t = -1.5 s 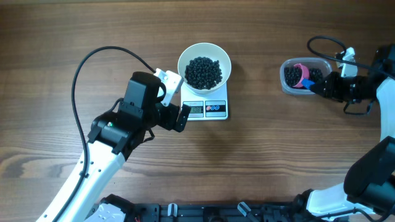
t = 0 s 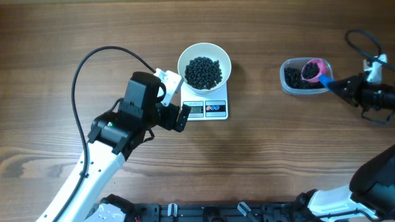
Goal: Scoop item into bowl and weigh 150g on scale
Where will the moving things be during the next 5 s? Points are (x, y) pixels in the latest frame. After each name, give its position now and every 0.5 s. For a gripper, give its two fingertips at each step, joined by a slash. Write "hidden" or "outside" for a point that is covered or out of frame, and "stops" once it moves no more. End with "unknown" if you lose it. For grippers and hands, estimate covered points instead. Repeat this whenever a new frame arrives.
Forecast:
pink scoop with blue handle: (315, 72) (301, 59) (287, 46) (247, 42) (209, 54) (210, 54) (210, 55) (211, 55) (212, 52) stops
robot's right gripper: (331, 85)/(332, 86) (331, 80)/(331, 81) (321, 68)/(321, 68) (265, 53)/(266, 53) (228, 67)/(229, 67) (225, 70)/(226, 69) (224, 65)/(225, 64) (226, 67)/(227, 66) (231, 71)/(232, 70) (229, 67)/(230, 67) (229, 67)/(231, 66)

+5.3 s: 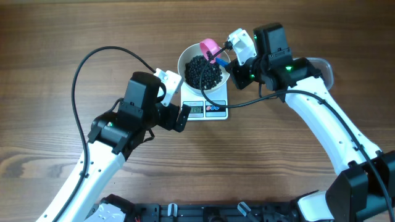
pink scoop with blue handle: (212, 51) (212, 49) (213, 47) (213, 46) (205, 47) (209, 49) (242, 22) (300, 38) (309, 68) (302, 73) (295, 75)
robot's right gripper: (228, 67)/(230, 66) (227, 68)/(228, 67) (225, 70)/(227, 69) (229, 63)/(231, 62) (224, 64)/(225, 63) (227, 65)/(228, 64) (244, 40)/(246, 39) (313, 59)/(315, 59) (312, 85)/(314, 85) (310, 84)/(311, 84) (298, 88)/(299, 88)

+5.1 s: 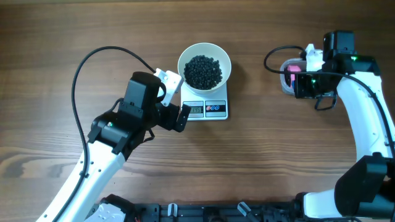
pink scoop with blue handle: (294, 76) (296, 76) (298, 75) (301, 71) (304, 65) (279, 42) (224, 33) (207, 43) (212, 42) stops
robot's right gripper: (297, 92)/(298, 92) (298, 89)/(300, 89) (306, 88)/(307, 88) (311, 86)/(312, 87) (316, 81)/(317, 82) (296, 59)/(297, 59) (242, 55)/(243, 55) (229, 61)/(230, 60) (232, 60)/(233, 59) stops

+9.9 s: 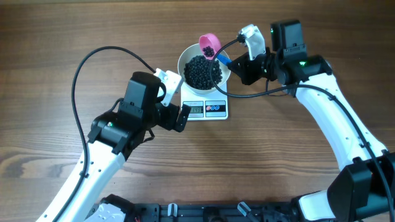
pink scoop with blue handle: (212, 48) (211, 48) (210, 49) (210, 49) (210, 49) (210, 49) (211, 49) (213, 49) (214, 48) (226, 38) (260, 45)
robot's right gripper: (231, 65)/(232, 65) (231, 65)/(232, 64) (232, 65)/(234, 64) (232, 65)/(233, 64) (233, 64)/(234, 64) (230, 66)/(231, 65) (232, 65)/(233, 65) (233, 65)/(234, 64) (231, 65)/(232, 65) (243, 55)/(244, 55) (276, 61)/(277, 62)

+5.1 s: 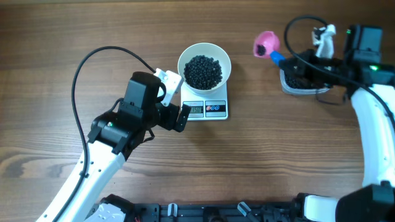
pink scoop with blue handle: (268, 47) (296, 60) (311, 72) (307, 81) stops
robot's right gripper: (283, 66)/(284, 66) (319, 77)/(320, 78) (315, 82)/(316, 83) (309, 78)/(320, 87) (302, 79)/(324, 98) (303, 104)/(328, 124) (306, 119)/(333, 138) (309, 117)/(337, 138) (313, 90)/(356, 87) (306, 83)/(348, 76) (287, 104)/(327, 93)

